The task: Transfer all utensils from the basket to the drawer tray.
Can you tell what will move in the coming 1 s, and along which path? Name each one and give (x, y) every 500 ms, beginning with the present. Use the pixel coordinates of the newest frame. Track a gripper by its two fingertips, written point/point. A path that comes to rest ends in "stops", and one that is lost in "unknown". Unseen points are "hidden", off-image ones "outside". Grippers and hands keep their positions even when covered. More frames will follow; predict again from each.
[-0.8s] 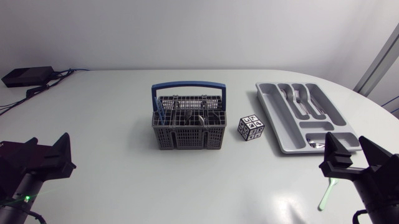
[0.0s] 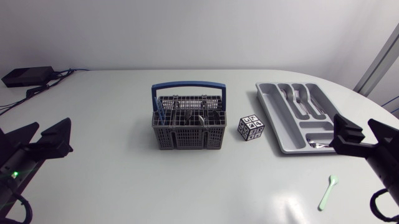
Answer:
robot's left gripper: (38, 123)/(73, 119) (73, 124)/(104, 123) (93, 127)/(121, 128)
robot's right gripper: (332, 116)/(369, 122) (329, 117)/(359, 130) (313, 149)/(343, 162)

